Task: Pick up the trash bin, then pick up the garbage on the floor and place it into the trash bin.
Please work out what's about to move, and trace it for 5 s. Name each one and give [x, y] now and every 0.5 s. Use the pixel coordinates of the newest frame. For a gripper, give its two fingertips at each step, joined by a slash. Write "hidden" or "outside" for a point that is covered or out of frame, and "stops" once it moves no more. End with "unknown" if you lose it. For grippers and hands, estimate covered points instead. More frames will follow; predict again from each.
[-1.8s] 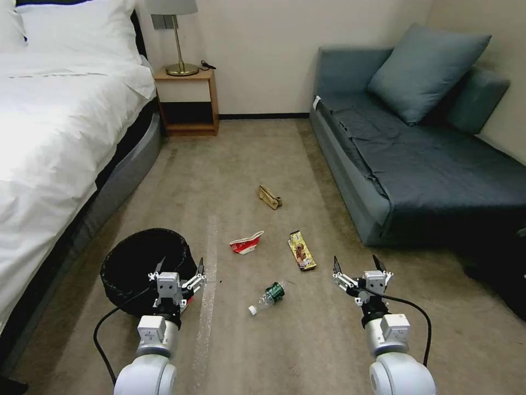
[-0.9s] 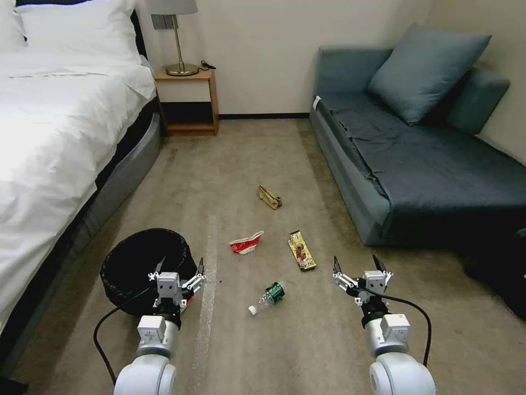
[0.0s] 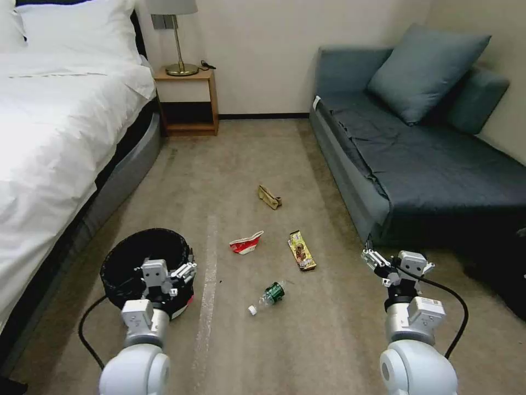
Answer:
black-lined trash bin: [149, 275] [149, 275] [149, 275] [149, 275] [149, 275] [148, 276] [142, 267] [136, 258] stops
plastic bottle with green label: [269, 297] [269, 297] [269, 297] [269, 297] [269, 297] [269, 297] [269, 297] [269, 297] [269, 297] [269, 309] [270, 318]
yellow snack wrapper: [302, 251] [302, 251] [302, 251] [302, 251] [302, 251] [302, 251] [302, 251] [302, 251] [302, 251] [303, 259] [304, 265]
crushed red and white paper cup: [246, 244] [246, 244] [246, 244] [246, 244] [246, 244] [246, 244] [246, 244] [246, 244] [246, 244] [245, 252] [245, 258]
robot's left gripper: [153, 256]/[192, 252] [90, 265]/[133, 253] [84, 272]/[122, 257] [93, 284]/[126, 267] [99, 287]/[125, 273] [109, 286]/[117, 282] [111, 281]/[112, 281] [90, 257]/[91, 256] [92, 256]/[93, 256] [92, 254]/[93, 254] [89, 253]/[90, 253]
robot's right gripper: [415, 246]/[371, 237] [412, 246]/[369, 238] [410, 246]/[367, 239] [412, 246]/[369, 239] [411, 246]/[369, 238] [415, 245]/[371, 238] [416, 245]/[373, 236] [414, 240]/[371, 230] [395, 242]/[354, 237] [388, 244]/[347, 240] [369, 251]/[332, 244]

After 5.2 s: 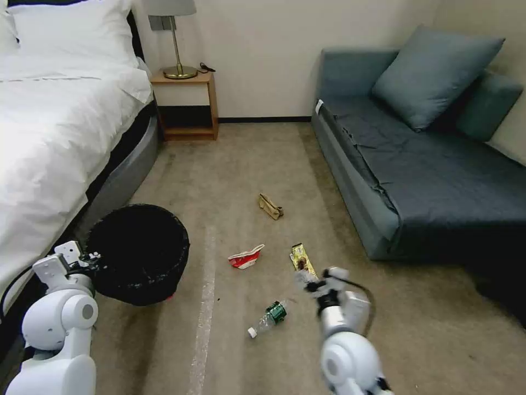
black-lined trash bin: [137, 255] [140, 256] [143, 257] [143, 257] [145, 257] [158, 264] [169, 268] [179, 271] [186, 272] [178, 270] [176, 268]
plastic bottle with green label: [270, 318] [270, 318] [270, 318] [271, 318] [266, 311] [236, 280] [214, 263] [203, 266] [192, 271] [179, 281] [181, 279]
robot's left gripper: [93, 253]/[94, 253] [96, 256]/[97, 256] [98, 254]/[99, 254] [97, 254]/[98, 253] [99, 255]/[100, 255] [110, 259]/[111, 259] [134, 267]/[135, 267] [149, 270]/[150, 270] [147, 266]/[148, 266] [138, 265]/[139, 264] [135, 262]/[136, 261]
robot's right gripper: [327, 276]/[296, 266] [283, 318]/[255, 307] [293, 315]/[266, 306] [281, 315]/[261, 309] [279, 313]/[274, 312] [265, 266]/[263, 265] [202, 263]/[199, 262] [197, 257]/[194, 256] [207, 263]/[186, 262] [257, 223]/[224, 221] [323, 226]/[286, 228]

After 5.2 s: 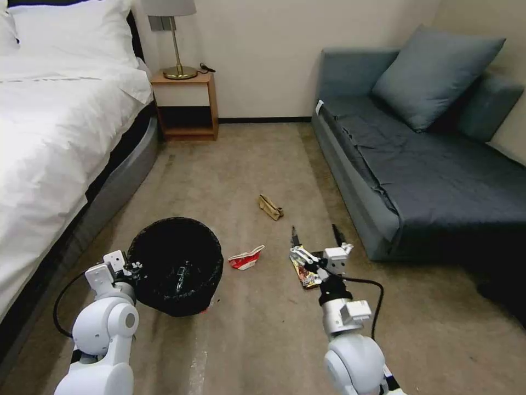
yellow snack wrapper: [304, 267] [307, 290] [307, 291] [307, 292] [307, 293] [307, 293] [307, 293] [309, 292] [311, 290] [270, 265] [199, 222]
crushed red and white paper cup: [245, 259] [243, 281] stops
crumpled brown paper bag: [270, 208] [271, 223] stops
robot's right gripper: [335, 227]/[296, 230] [348, 226]/[308, 229] [324, 229]/[292, 232] [332, 278]/[306, 285] [327, 296]/[302, 304] [320, 299]/[299, 306] [324, 298]/[303, 306] [321, 300]/[306, 305] [318, 303]/[315, 304] [310, 281]/[310, 281] [210, 242]/[210, 242]

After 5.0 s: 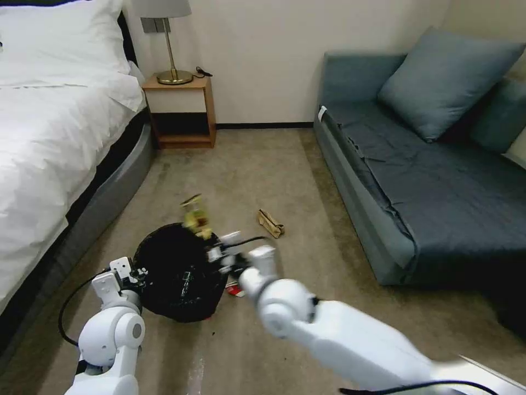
black-lined trash bin: [180, 272] [179, 272] [179, 273] [176, 273] [171, 271] [167, 270] [166, 268] [165, 269] [165, 272] stops
plastic bottle with green label: [187, 282] [186, 282] [185, 283] [182, 282] [178, 280] [175, 279] [174, 277] [173, 278] [173, 281] stops
yellow snack wrapper: [199, 222] [174, 246] [181, 269] [185, 283] [183, 284] [180, 282] [179, 280] [178, 281] [178, 284] stops
crushed red and white paper cup: [243, 285] [243, 285] [243, 285] [243, 285] [243, 285] [243, 289] [241, 309] [239, 320] [239, 326] [238, 333] [238, 335]
crumpled brown paper bag: [271, 225] [271, 225] [271, 225] [271, 225] [271, 225] [271, 227] [271, 239] [270, 247] [270, 250] [270, 254] [270, 255]
robot's left gripper: [140, 267]/[141, 267] [138, 268]/[140, 267] [138, 268]/[140, 267] [134, 269]/[135, 268] [129, 268]/[130, 267] [125, 267]/[126, 266] [124, 266]/[125, 266] [125, 265]/[126, 265] [128, 267]/[129, 266] [126, 272]/[127, 271] [122, 272]/[123, 271]
robot's right gripper: [210, 242]/[210, 242] [186, 274]/[179, 278] [199, 265]/[174, 279] [237, 192]/[202, 202] [379, 183]/[334, 185] [371, 223]/[326, 222] [362, 224]/[319, 225] [348, 217]/[307, 222] [276, 224]/[257, 252] [254, 292]/[255, 327] [251, 305]/[256, 338]

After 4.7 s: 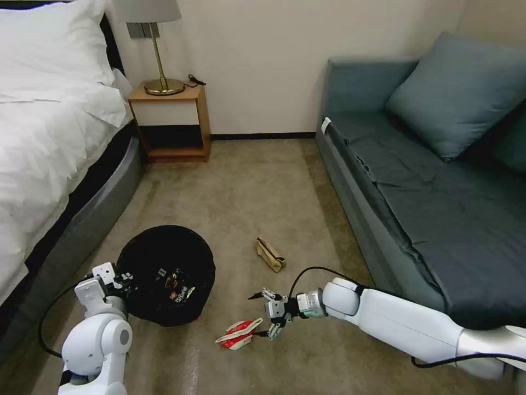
crushed red and white paper cup: [238, 335] [238, 335] [237, 335] [238, 314] [245, 263] [198, 257] [168, 260] [161, 278] [157, 289] stops
robot's right gripper: [251, 299]/[255, 334] [251, 308]/[255, 338] [242, 320]/[243, 336] [246, 324]/[246, 324] [257, 269]/[257, 270] [207, 224]/[207, 224] [180, 255]/[180, 255] [188, 236]/[180, 254] [300, 153]/[265, 167] [409, 198]/[361, 197] [370, 224]/[326, 225]

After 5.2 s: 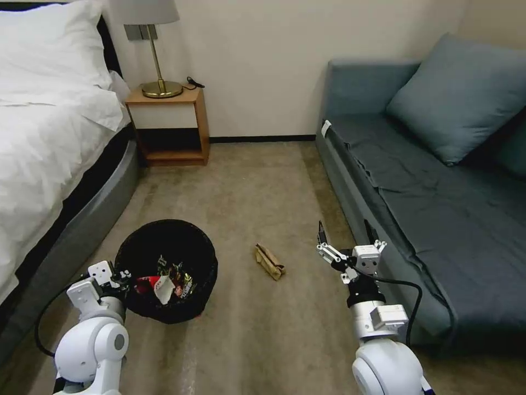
black-lined trash bin: [166, 271] [166, 271] [167, 272] [166, 273] [164, 275] [161, 277] [158, 278] [158, 280] [161, 280] [164, 280] [168, 280]
plastic bottle with green label: [174, 279] [175, 278] [175, 279] [174, 281] [172, 285] [169, 286] [166, 287] [167, 288] [169, 288] [172, 288] [177, 288]
yellow snack wrapper: [181, 283] [181, 283] [181, 283] [181, 286] [179, 289] [175, 290] [173, 291] [173, 292] [176, 292] [179, 292] [183, 292]
crushed red and white paper cup: [155, 287] [155, 287] [155, 288] [154, 290] [153, 293] [150, 295] [147, 296] [147, 297] [150, 297] [152, 296] [157, 296]
crumpled brown paper bag: [270, 263] [270, 284] [271, 300] [271, 305] [271, 305] [271, 305] [272, 305] [270, 295] [254, 260] [238, 225] [182, 225]
robot's left gripper: [123, 269]/[124, 268] [124, 269]/[125, 269] [123, 269]/[124, 269] [123, 271]/[123, 271] [122, 275]/[123, 274] [116, 278]/[117, 277] [115, 278]/[116, 278] [115, 278]/[116, 278] [116, 278]/[117, 277] [118, 277]/[119, 276] [127, 277]/[128, 276]
robot's right gripper: [365, 223]/[322, 225] [361, 222]/[318, 225] [352, 220]/[311, 224] [312, 225]/[281, 233] [299, 263]/[274, 275] [290, 290]/[267, 307] [287, 296]/[266, 313] [283, 299]/[271, 310] [281, 300]/[280, 301] [263, 238]/[263, 238] [176, 260]/[175, 260]

